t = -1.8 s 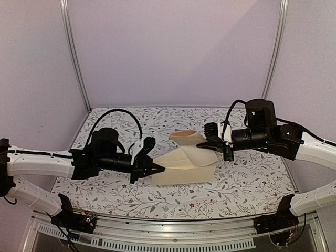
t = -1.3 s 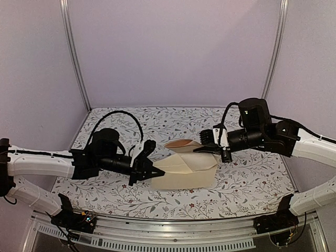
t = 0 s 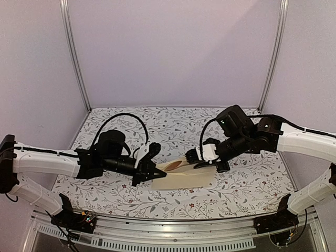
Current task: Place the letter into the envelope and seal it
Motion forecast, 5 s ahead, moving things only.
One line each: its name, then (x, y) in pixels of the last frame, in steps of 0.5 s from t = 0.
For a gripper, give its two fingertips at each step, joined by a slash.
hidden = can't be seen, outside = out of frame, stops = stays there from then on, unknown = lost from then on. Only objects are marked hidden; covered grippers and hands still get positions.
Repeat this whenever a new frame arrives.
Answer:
robot's left gripper: (165, 175)/(165, 175) (165, 174)/(165, 174) (165, 175)/(165, 175) (165, 174)/(165, 174) (165, 174)/(165, 174) (165, 174)/(165, 174) (165, 174)/(165, 174) (165, 175)/(165, 175) (163, 166)/(164, 179) (157, 162)/(158, 172) (159, 166)/(160, 174)
robot's right gripper: (195, 167)/(195, 167) (193, 167)/(193, 167) (193, 171)/(193, 167) (197, 159)/(197, 147) (196, 155)/(196, 144) (194, 156)/(195, 151) (193, 162)/(193, 160) (193, 168)/(193, 168) (195, 167)/(195, 167) stops

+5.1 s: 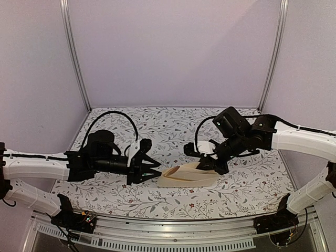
cream envelope: (189, 176) (188, 176) (188, 175) (189, 170) (191, 166) (192, 166) (191, 169) (190, 171) (191, 172) stops
folded paper letter: (190, 174) (189, 173) (189, 171) (192, 169) (193, 161) (193, 161) (192, 164) (192, 167) (192, 168) (192, 170) (192, 172)
robot's left gripper: (160, 166)/(161, 175) (162, 165)/(164, 173) (164, 168)/(164, 168) (164, 164)/(164, 164) (168, 160)/(168, 160) (169, 161)/(169, 161) (169, 164)/(169, 164) stops
robot's right gripper: (197, 169)/(197, 169) (196, 168)/(196, 168) (196, 168)/(196, 168) (191, 162)/(192, 151) (198, 128)/(208, 113) (217, 122)/(229, 117) (191, 168)/(198, 157) (187, 168)/(193, 156) (186, 166)/(189, 160) (184, 165)/(184, 165) (179, 168)/(179, 168)

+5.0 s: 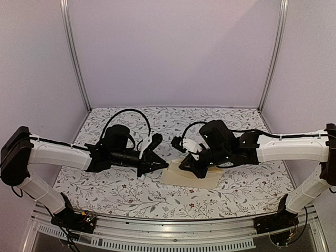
folded paper letter: (192, 172) (191, 172) (191, 174) (192, 175) (192, 177) (191, 178) (191, 179) (191, 179) hidden hidden hidden
robot's right gripper: (180, 167)/(180, 167) (178, 170)/(181, 165) (187, 172)/(191, 164) (190, 174)/(193, 169) (191, 172)/(191, 172) (190, 175)/(190, 175) (189, 177)/(189, 177) (188, 177)/(189, 177) (185, 174)/(189, 168) (189, 160)/(197, 150) (195, 149)/(210, 136)

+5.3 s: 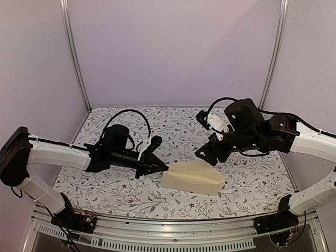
cream envelope: (194, 178) (193, 178) (193, 178) (191, 176) (190, 168) (193, 158) (197, 176) (202, 180) stops
robot's left gripper: (167, 168)/(167, 168) (167, 169)/(167, 169) (167, 169)/(167, 169) (167, 168)/(167, 168) (158, 147)/(162, 166) (151, 141)/(158, 158) (162, 153)/(165, 162) (172, 163)/(174, 170) (182, 167)/(184, 171) (182, 162)/(185, 168) (165, 148)/(173, 158)
robot's right gripper: (196, 154)/(209, 139) (194, 162)/(204, 146) (191, 170)/(195, 162) (193, 166)/(193, 166) (190, 160)/(190, 160) (200, 146)/(200, 146) (205, 163)/(205, 163) (211, 169)/(211, 169) (212, 172)/(212, 172) (207, 174)/(213, 173) (208, 157)/(217, 157)

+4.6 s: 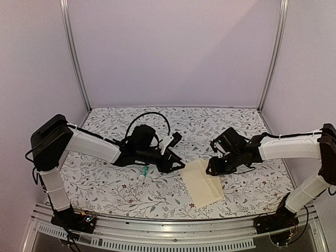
green and white glue stick: (145, 171) (145, 171) (145, 171) (145, 171) (145, 171) (146, 170) (155, 167) (177, 165) (180, 171) (181, 172) (183, 173)
translucent glue cap: (141, 178) (141, 178) (141, 178) hidden hidden hidden hidden (168, 171) (168, 176) (169, 177) (171, 178)
robot's left gripper: (180, 160)/(184, 166) (158, 146)/(168, 156) (137, 161)/(148, 166) (134, 179)/(144, 183) (139, 179)/(146, 183) (139, 177)/(143, 179) (145, 175)/(148, 177) (170, 171)/(172, 175) (169, 176)/(170, 180) (170, 176)/(171, 181) (173, 176)/(174, 181)
robot's right gripper: (207, 171)/(214, 171) (208, 154)/(218, 154) (213, 159)/(226, 158) (215, 158)/(228, 156) (216, 158)/(229, 156) (216, 158)/(230, 156) (220, 155)/(234, 153) (222, 153)/(232, 151) (207, 152)/(215, 149) (198, 165)/(206, 164) (185, 174)/(192, 174)

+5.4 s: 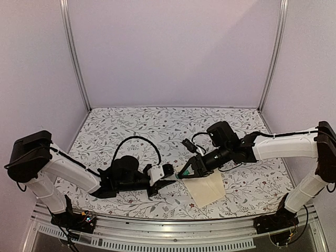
green and white glue stick: (185, 173) (185, 173) (185, 173) (188, 174) (200, 174) (206, 170) (210, 168) (211, 169) stops
translucent glue cap: (173, 178) (173, 178) (173, 178) (173, 179) (169, 181) (160, 184) (154, 186) stops
robot's left gripper: (174, 176)/(175, 181) (174, 176)/(175, 181) (174, 176)/(175, 181) (174, 176)/(176, 181) (170, 178)/(171, 183) (159, 184)/(161, 188) (154, 189)/(157, 192) (154, 187)/(161, 193) (153, 186)/(161, 193) (151, 184)/(161, 193) (149, 182)/(160, 193)
robot's right gripper: (179, 177)/(184, 177) (179, 177)/(182, 177) (180, 176)/(181, 176) (182, 176)/(183, 176) (196, 177)/(197, 177) (204, 169)/(205, 169) (206, 169)/(208, 169) (208, 170)/(209, 169) stops

